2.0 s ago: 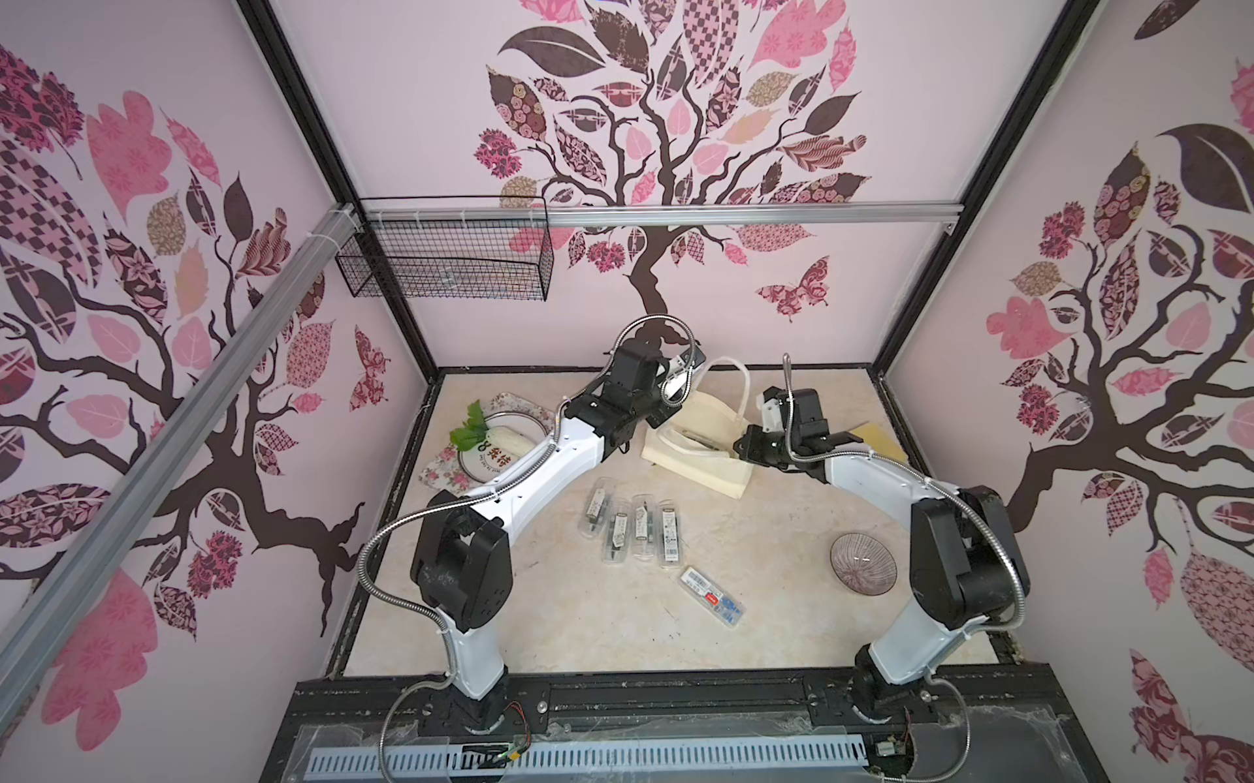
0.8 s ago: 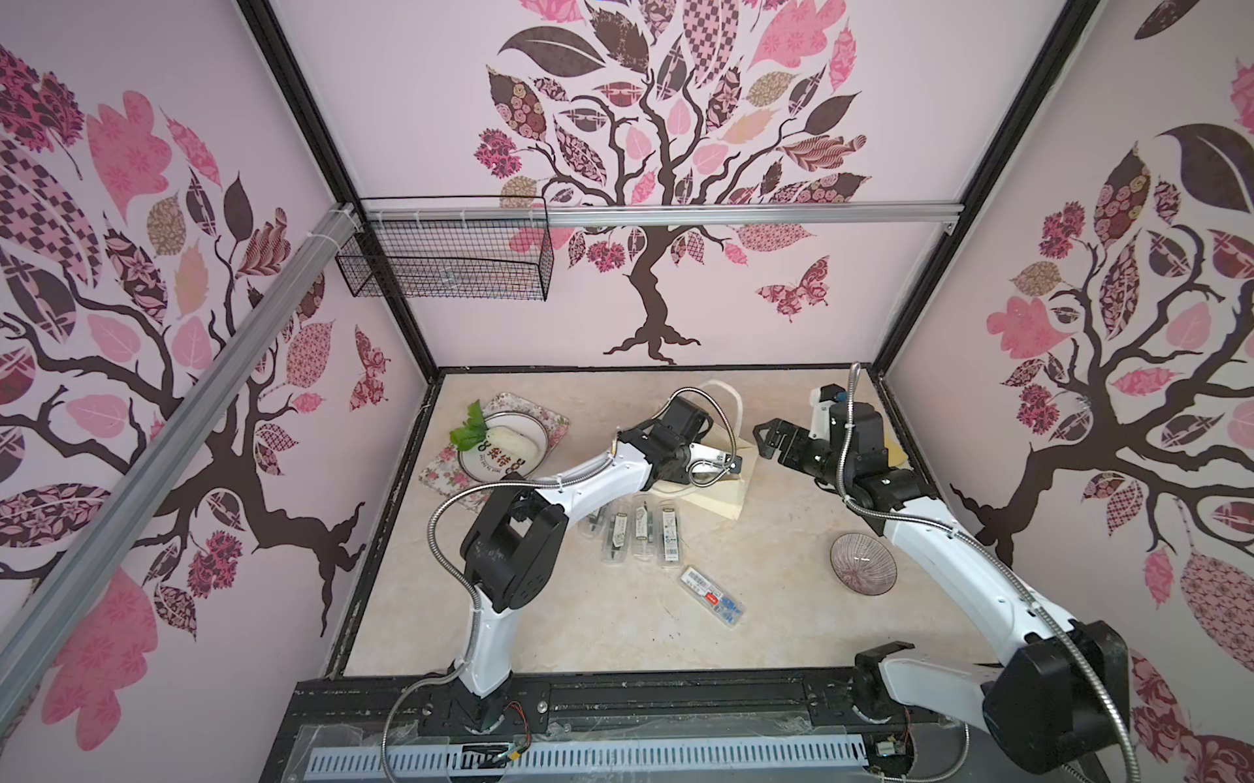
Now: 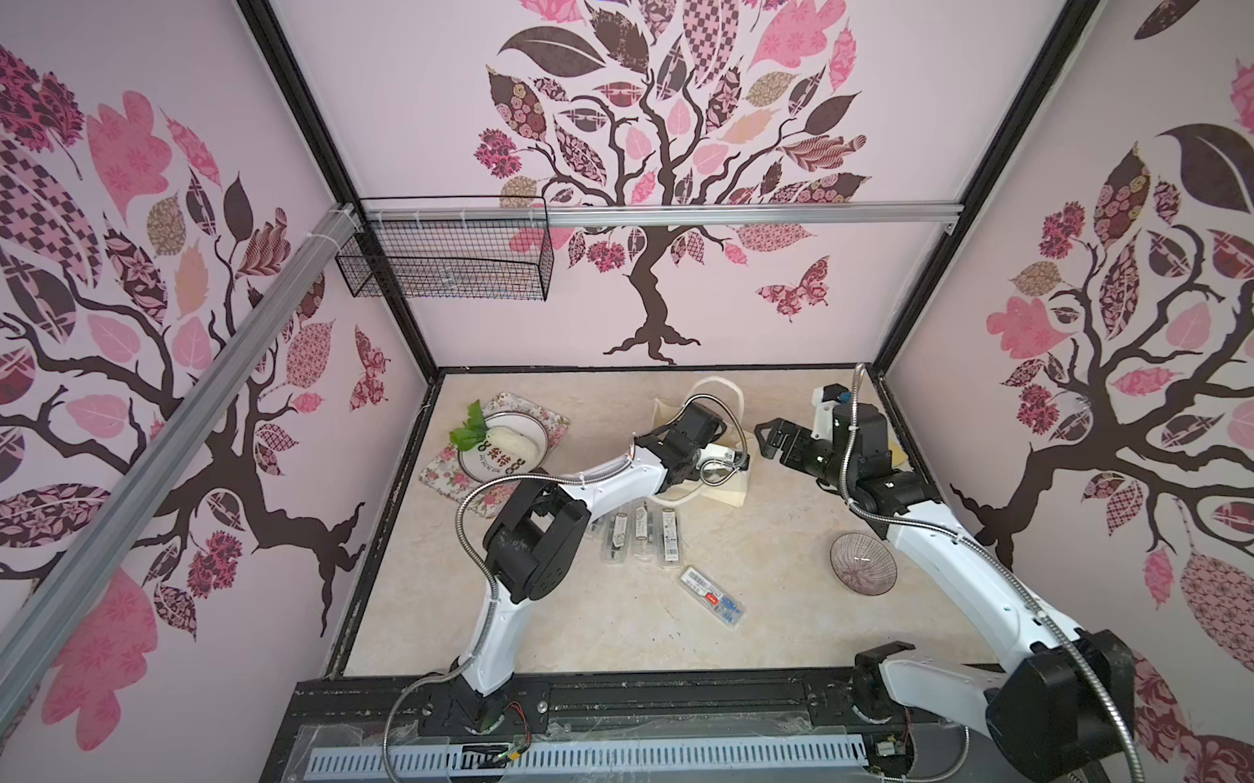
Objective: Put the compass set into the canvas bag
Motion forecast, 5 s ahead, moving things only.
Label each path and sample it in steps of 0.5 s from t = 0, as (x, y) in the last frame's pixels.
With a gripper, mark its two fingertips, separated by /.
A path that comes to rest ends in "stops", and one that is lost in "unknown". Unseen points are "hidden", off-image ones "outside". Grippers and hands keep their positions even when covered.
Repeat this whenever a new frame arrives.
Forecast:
clear compass case: (596, 509) (596, 509) (596, 509) (596, 509) (596, 509) (596, 509) (596, 509) (605, 458) (615, 404) (647, 376) (709, 416)
left gripper: (707, 450)/(715, 474) (711, 409)/(723, 433) (633, 393)/(652, 405) (602, 440)/(606, 466) (594, 474)/(597, 501) (587, 496)/(606, 510) (585, 509)/(608, 515) (595, 464)/(614, 469) (605, 415)/(622, 421) (636, 390)/(650, 400) (695, 417)/(704, 430)
right gripper: (756, 429)/(762, 454) (754, 429)/(762, 456) (747, 429)/(758, 458) (737, 450)/(755, 481) (735, 458)/(754, 491) (735, 458)/(754, 491) (735, 458)/(754, 491) (738, 459)/(756, 492) (741, 460)/(758, 493) stops

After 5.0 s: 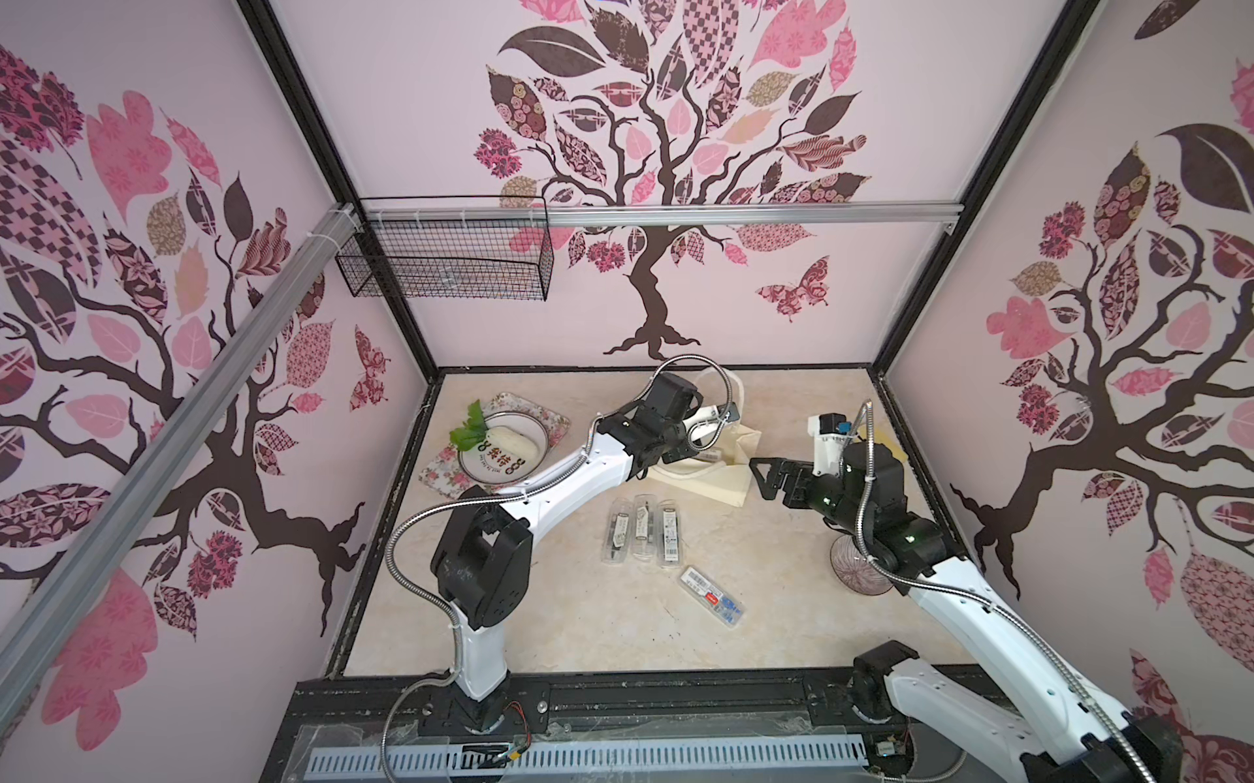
clear compass case: (713, 419) (719, 440) (719, 447) (719, 447) (716, 449) (703, 449) (694, 446) stops
left gripper: (699, 419)/(707, 433) (707, 438)/(713, 452) (709, 444)/(715, 457) (709, 443)/(715, 458) (712, 441)/(718, 463) (716, 423)/(724, 447) (694, 394)/(707, 415) (632, 391)/(641, 420) (598, 407)/(605, 446) (602, 413)/(608, 452) (602, 417)/(607, 456)
right gripper: (750, 462)/(766, 497) (750, 464)/(766, 499) (754, 462)/(768, 497) (753, 465)/(768, 502) (754, 466)/(768, 503) (754, 466)/(768, 503) (750, 466)/(766, 502) (725, 502)/(745, 533) (710, 573)/(728, 602) (700, 589)/(716, 618) (692, 593)/(705, 624)

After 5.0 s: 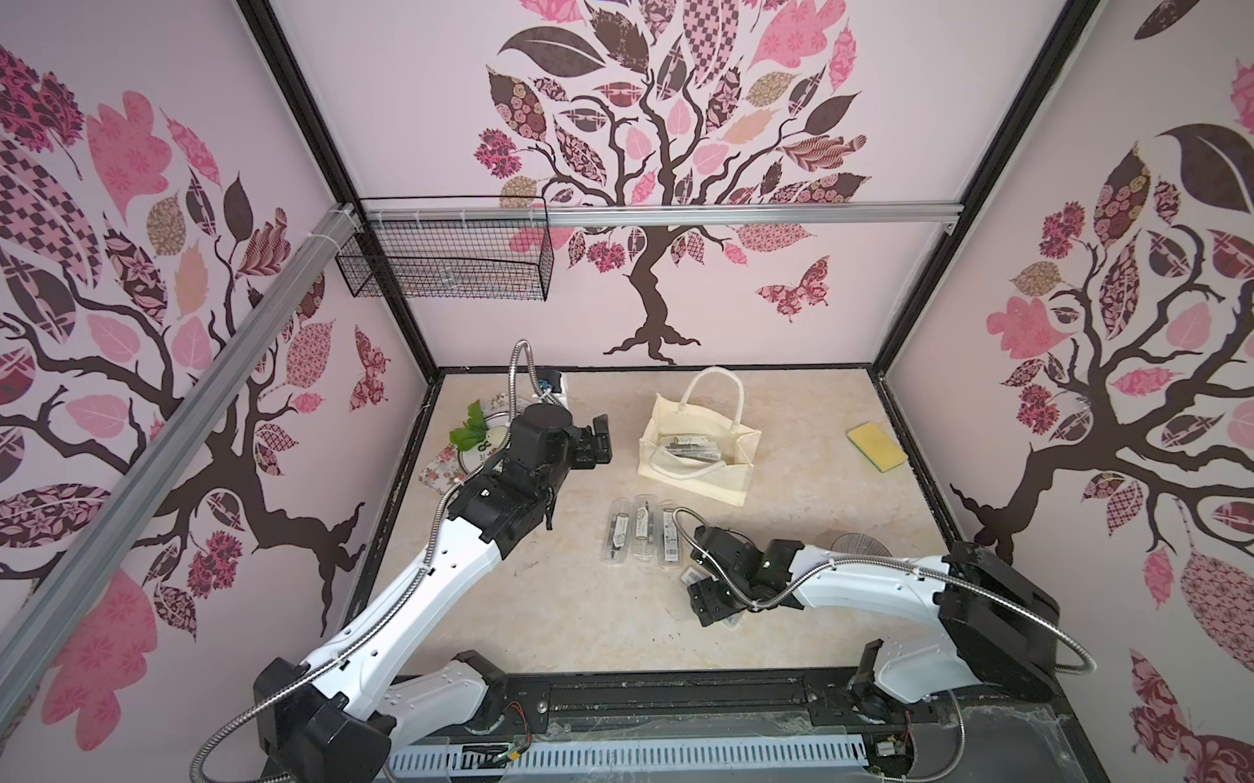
blue and red compass case: (711, 595) (715, 595) (723, 586) (745, 510) (740, 434) (711, 409) (703, 426) (701, 433) stops
left gripper: (602, 417)/(607, 456) (594, 417)/(602, 456) (589, 413)/(597, 454) (585, 414)/(595, 456) (583, 415)/(593, 456) (582, 415)/(592, 456) (584, 415)/(594, 456) (587, 415)/(596, 456) (588, 416)/(597, 457) (590, 429)/(599, 466) (601, 458)/(606, 492)
right gripper: (692, 593)/(705, 624) (699, 587)/(713, 615) (711, 583)/(721, 603) (735, 513)/(748, 523) (733, 444)/(748, 443) (706, 422)/(721, 415) (697, 435)/(711, 427) (694, 438)/(708, 431) (683, 440)/(700, 448) (694, 407)/(713, 433) (721, 418)/(737, 451)

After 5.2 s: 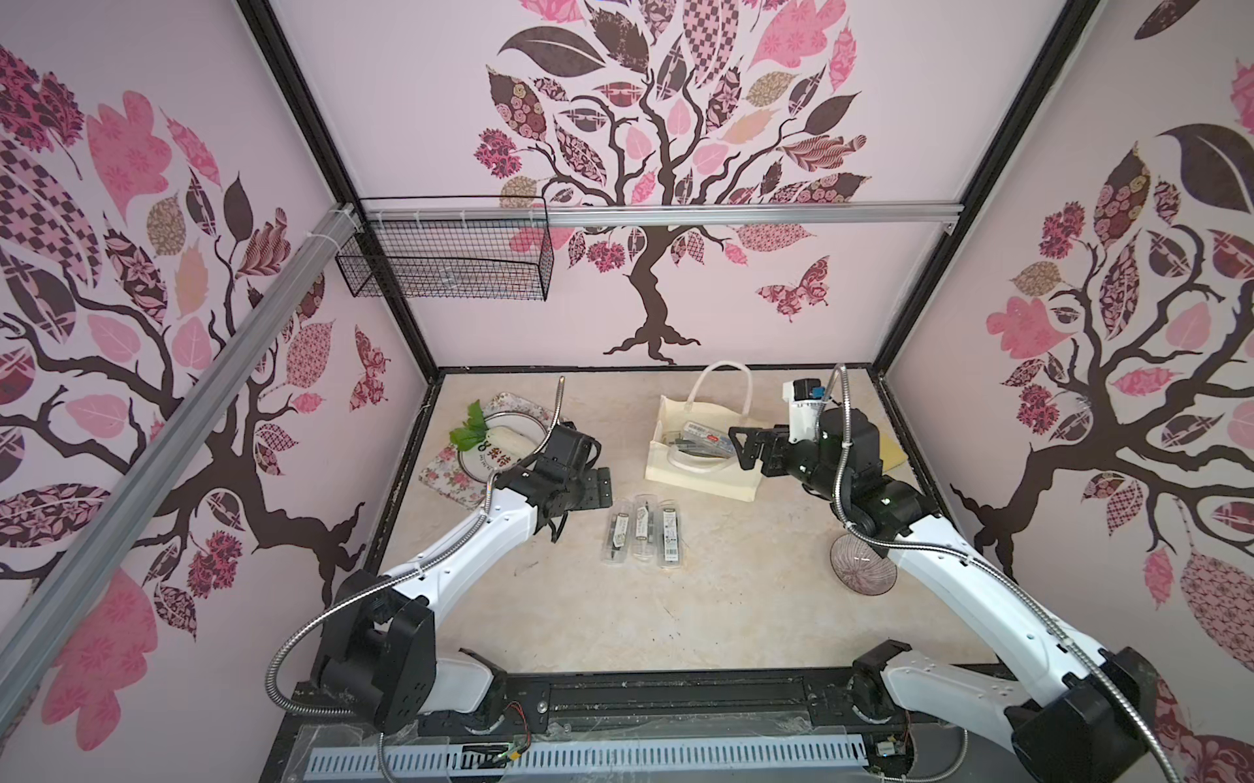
clear compass case: (617, 534) (617, 534) (617, 534) (617, 534) (617, 534) (617, 534) (617, 534) (617, 532) (641, 446) (686, 380) (721, 419)
left gripper: (605, 470)/(609, 503) (627, 497)/(629, 529) (627, 503)/(629, 534) (619, 516)/(632, 534) (614, 524)/(634, 536) (613, 527)/(635, 536) (612, 530)/(633, 538) (611, 530)/(629, 538) (633, 452)/(649, 460) (672, 393)/(686, 405) (708, 422)/(717, 436)
right gripper: (731, 433)/(745, 466) (747, 448)/(756, 484) (743, 458)/(750, 493) (741, 458)/(749, 493) (741, 464)/(749, 498) (739, 468)/(747, 501) (739, 468)/(747, 501) (739, 468)/(747, 501) (745, 472)/(752, 507) (756, 485)/(764, 521) (752, 491)/(760, 527)

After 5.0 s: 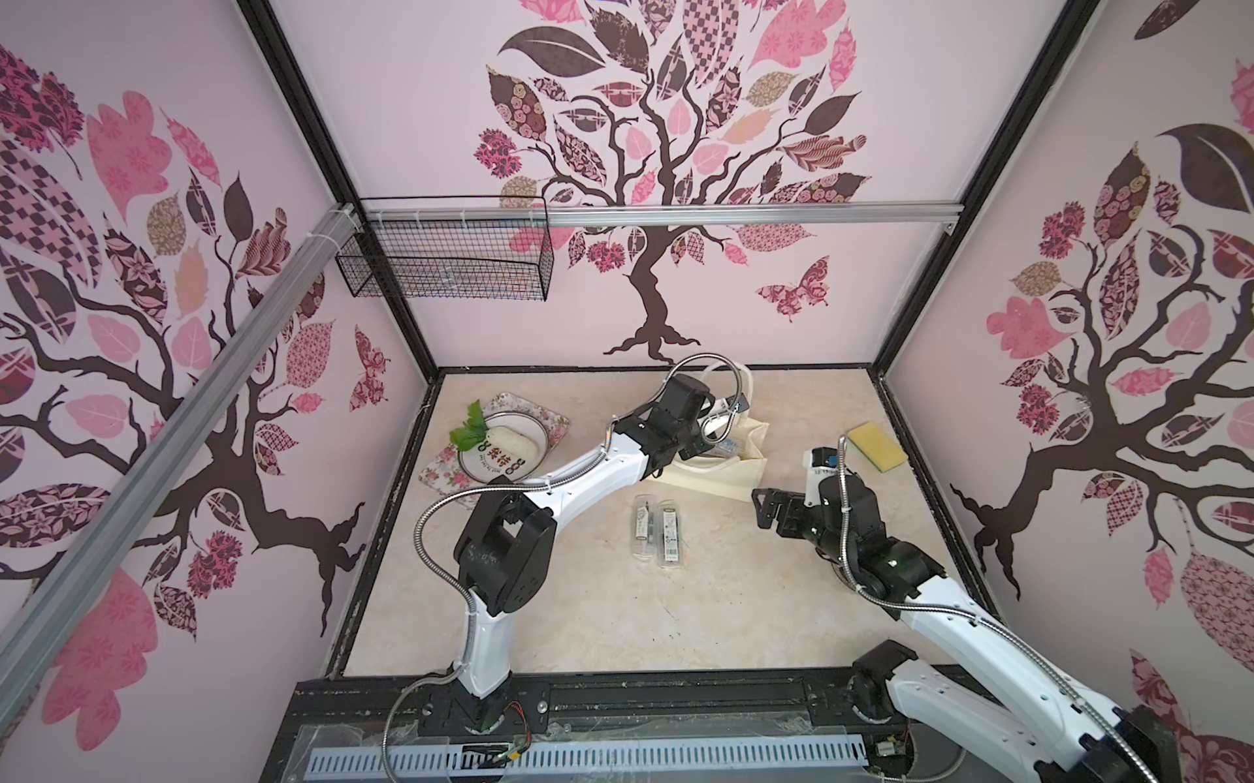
clear compass case: (721, 417) (723, 444) (716, 443) (702, 435) (698, 435) (698, 435) (698, 434) (698, 433) (698, 433) (698, 434) hidden
clear compass case: (670, 534) (670, 534) (670, 534) (670, 534) (670, 534) (670, 534) (670, 534) (670, 534) (672, 533) (681, 525) (677, 460)
left gripper: (707, 421)/(717, 435) (709, 444)/(717, 458) (713, 437)/(724, 460) (713, 391)/(727, 414) (671, 388)/(689, 407) (617, 411)/(624, 449) (603, 418)/(611, 461) stops
right gripper: (752, 491)/(760, 527) (752, 491)/(760, 527) (752, 491)/(760, 527) (749, 484)/(757, 519) (732, 494)/(744, 526) (692, 508)/(706, 536) (656, 526)/(668, 555) (655, 530)/(666, 560) (662, 529)/(673, 549) (675, 534)/(691, 528) (673, 478)/(690, 470)

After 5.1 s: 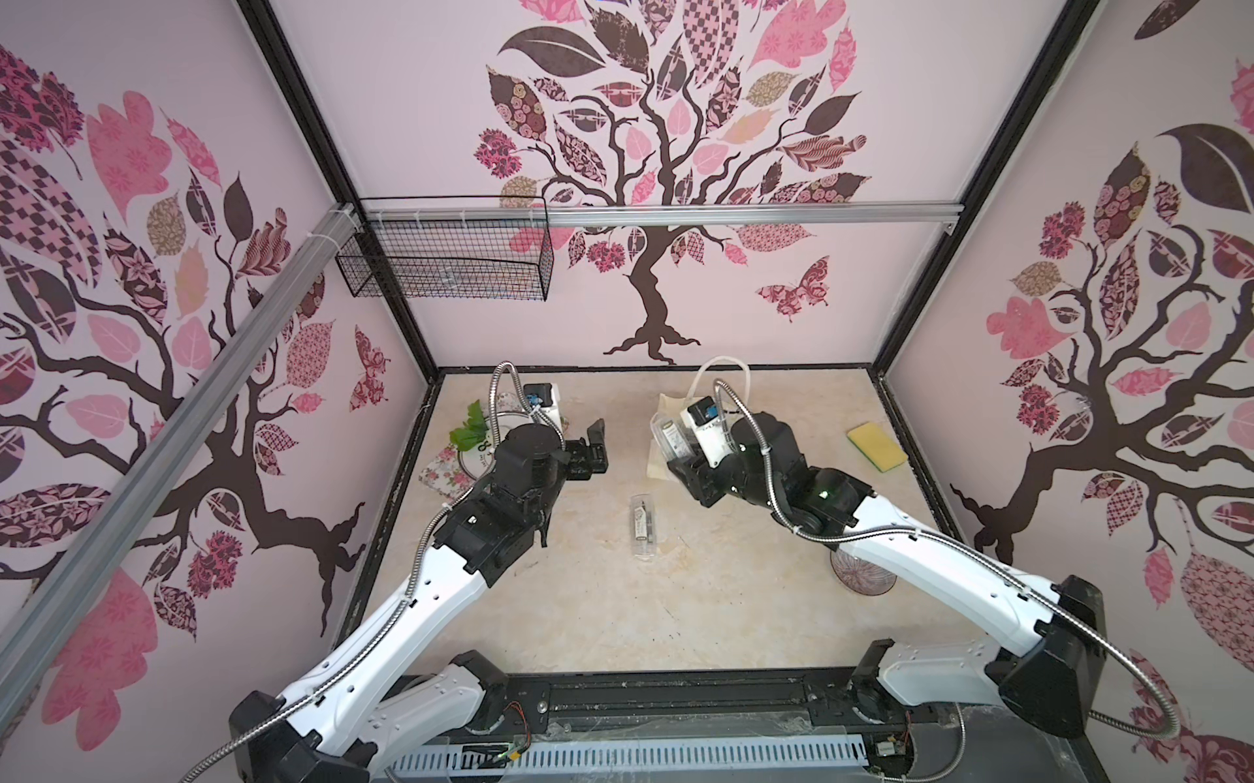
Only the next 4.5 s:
clear compass case: (676, 446) (691, 411) (695, 413) (692, 432) (689, 441) (690, 437) (696, 431) stops
left gripper: (598, 421)/(605, 464) (603, 428)/(608, 471) (609, 433)/(612, 475) (611, 436)/(613, 478) (613, 443)/(615, 483) (617, 457)/(619, 494) (623, 470)/(625, 507) (637, 493)/(640, 527) (645, 510)/(657, 540) (637, 526)/(656, 540)
right gripper: (672, 466)/(690, 458) (690, 431)/(706, 423) (695, 431)/(710, 422) (691, 447)/(705, 437) (687, 453)/(702, 444) (690, 441)/(706, 441) (703, 407)/(713, 438) (726, 413)/(735, 451) (735, 424)/(743, 463) (738, 431)/(746, 470)

